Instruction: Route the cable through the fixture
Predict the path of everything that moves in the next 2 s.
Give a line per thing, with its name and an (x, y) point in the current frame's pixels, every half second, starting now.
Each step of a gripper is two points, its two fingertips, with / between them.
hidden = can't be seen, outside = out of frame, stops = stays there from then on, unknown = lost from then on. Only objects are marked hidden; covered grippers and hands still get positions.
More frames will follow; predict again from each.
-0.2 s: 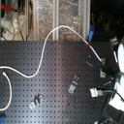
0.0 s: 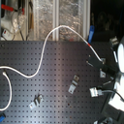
white cable with red band: (42, 57) (42, 55) (42, 54) stops
robot's right gripper: (111, 77)/(111, 76) (111, 75)/(111, 74) (110, 74)/(110, 73) (110, 74)/(109, 72) (105, 73)/(104, 71)

